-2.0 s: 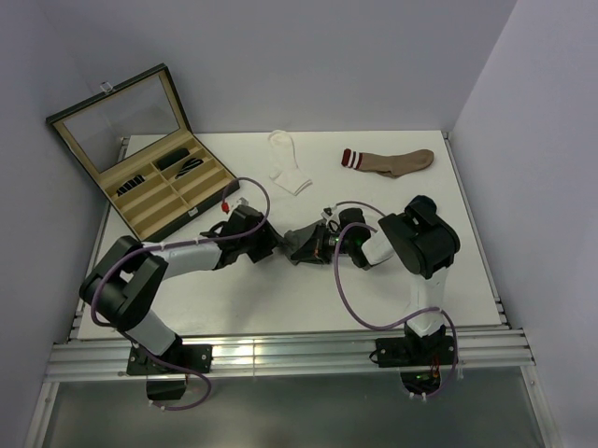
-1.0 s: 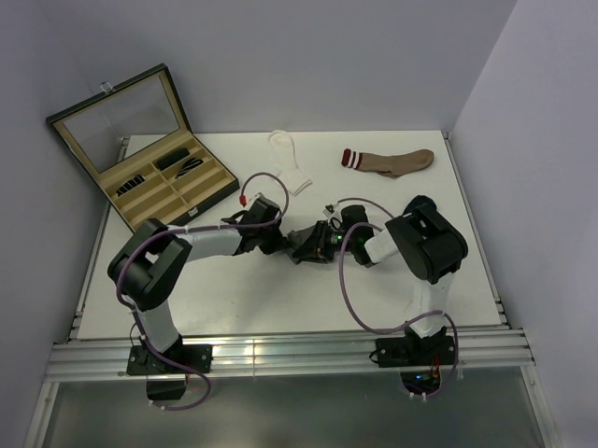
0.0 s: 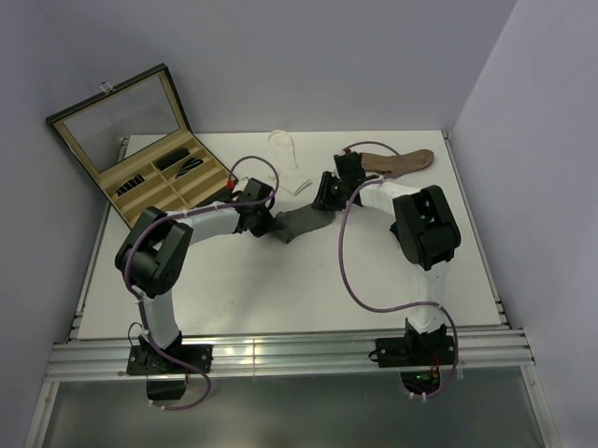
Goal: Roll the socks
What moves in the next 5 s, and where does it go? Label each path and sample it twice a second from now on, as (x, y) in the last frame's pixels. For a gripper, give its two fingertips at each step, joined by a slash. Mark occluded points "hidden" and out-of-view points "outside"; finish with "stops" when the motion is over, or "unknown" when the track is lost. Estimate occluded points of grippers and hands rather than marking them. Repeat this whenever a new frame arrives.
robot's left gripper: (273, 229)/(273, 229) (274, 227)/(274, 227) (274, 227)/(274, 227) (274, 227)/(274, 227) (274, 227)/(274, 227) (274, 228)/(274, 228) (274, 228)/(274, 228) (274, 229)/(274, 228) (274, 229)/(274, 228) (272, 230)/(275, 229) (260, 235)/(278, 221)
robot's right gripper: (314, 206)/(322, 208) (305, 203)/(313, 202) (281, 224)/(289, 223) (281, 237)/(288, 236) (285, 241)/(285, 241) (288, 240)/(293, 240) (282, 234)/(289, 231) (278, 238)/(283, 235) (280, 240)/(284, 238) (285, 239)/(285, 239) (288, 240)/(288, 240)

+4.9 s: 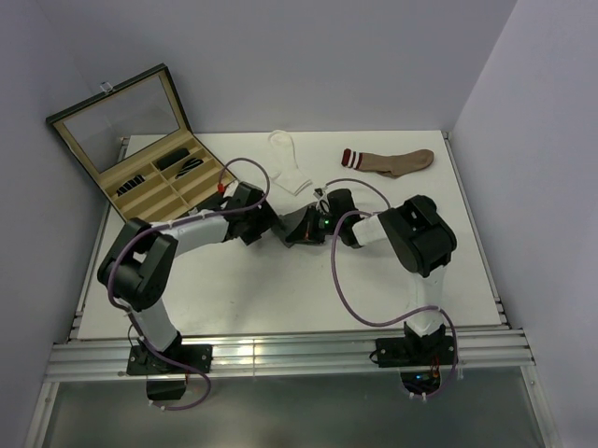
gray sock: (301, 222) (301, 222) (301, 222) (304, 223) (309, 223) (310, 223) (311, 223) (309, 227) stops
robot's left gripper: (261, 235)/(279, 221) (263, 240)/(275, 230) (271, 234)/(280, 227) (277, 230)/(277, 230) (280, 229)/(280, 229) (280, 230)/(280, 230) (279, 230)/(279, 230) (265, 238)/(275, 232) (260, 242)/(278, 229) (271, 242)/(287, 230) (283, 234)/(290, 230)
robot's right gripper: (288, 240)/(288, 240) (289, 240)/(289, 240) (289, 240)/(289, 240) (288, 238)/(291, 240) (290, 237)/(301, 236) (284, 239)/(293, 234) (284, 243)/(291, 239) (284, 242)/(284, 242) (292, 244)/(292, 244) (297, 245)/(297, 245) (297, 245)/(297, 245)

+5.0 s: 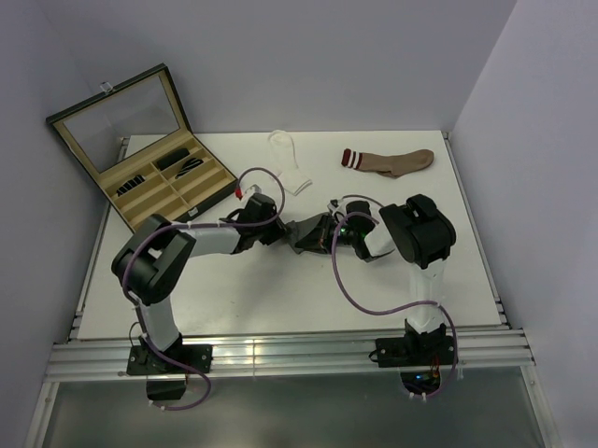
gray sock: (311, 231) (309, 231) (307, 230) (306, 230) (306, 230) (305, 229) (300, 229) (299, 228) (295, 226) (291, 226) (291, 228)
robot's left gripper: (283, 234)/(289, 230) (284, 232)/(285, 231) (274, 237)/(275, 236) (273, 237)/(275, 236) (273, 237)/(275, 236) (272, 237)/(274, 235) (267, 234)/(269, 232) (266, 234)/(268, 233) (265, 236)/(267, 234) stops
robot's right gripper: (297, 245)/(297, 245) (294, 242)/(300, 244) (286, 245)/(295, 242) (283, 247)/(292, 243) (283, 248)/(291, 244) (279, 246)/(285, 243) (273, 244)/(280, 241) (269, 249)/(276, 245) (273, 249)/(279, 245) (281, 250)/(288, 246) (282, 249)/(289, 245)

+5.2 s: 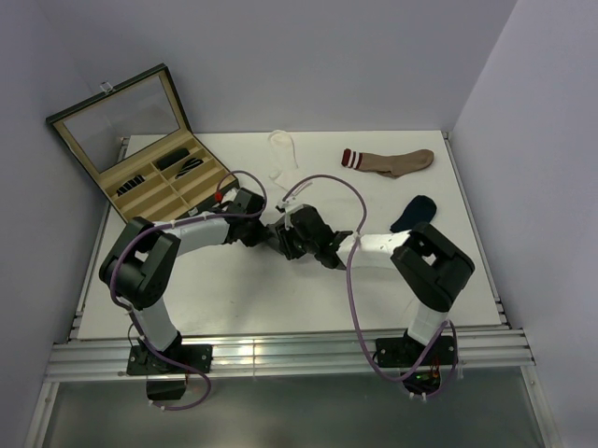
robot's left gripper: (264, 238)/(266, 237) (264, 238)/(266, 237) (259, 242)/(265, 238) (251, 243)/(268, 228) (259, 245)/(272, 234) (270, 238)/(271, 237) stops

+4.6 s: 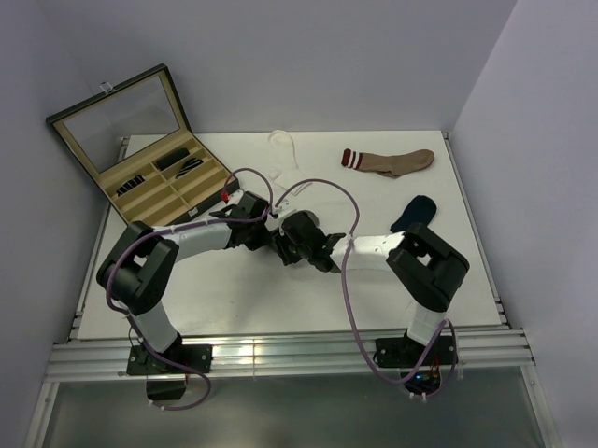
robot's left gripper: (269, 241)/(269, 241) (269, 241)/(270, 241) (256, 250)/(275, 236) (260, 244)/(277, 232) (267, 243)/(283, 232) (271, 239)/(286, 229) (275, 236)/(278, 233) (274, 237)/(276, 236) (271, 240)/(274, 239) stops
robot's right gripper: (278, 253)/(287, 247) (280, 252)/(281, 252) (283, 248)/(283, 248) (289, 248)/(289, 248) (289, 247)/(289, 247) (289, 248)/(289, 248) (289, 247)/(289, 247) (288, 240)/(295, 240) (278, 245)/(287, 240) (278, 255)/(287, 249) (281, 253)/(281, 253)

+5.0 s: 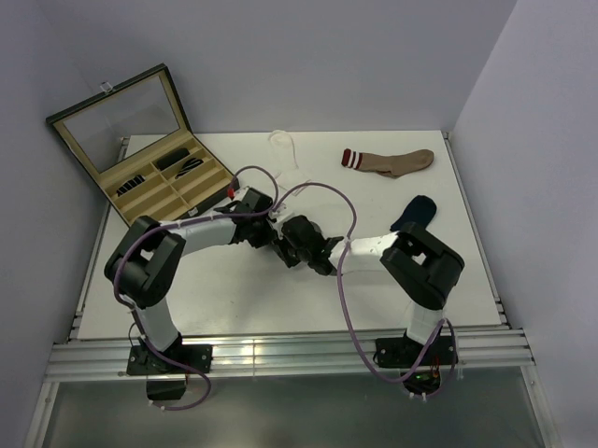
robot's left gripper: (270, 242)/(276, 238) (252, 252)/(273, 238) (262, 248)/(280, 236) (271, 242)/(282, 235) (278, 239)/(280, 238) (277, 239)/(279, 238) (274, 240)/(277, 239) (273, 241)/(276, 239) (273, 241)/(276, 240) (273, 240)/(275, 239) (262, 243)/(280, 231)
robot's right gripper: (281, 253)/(281, 253) (284, 251)/(284, 251) (287, 254)/(287, 254) (288, 253)/(288, 253) (288, 251)/(293, 253) (302, 237)/(309, 237) (300, 223)/(307, 224) (292, 232)/(299, 230) (280, 256)/(290, 250) (280, 255)/(287, 251) (286, 250)/(286, 250)

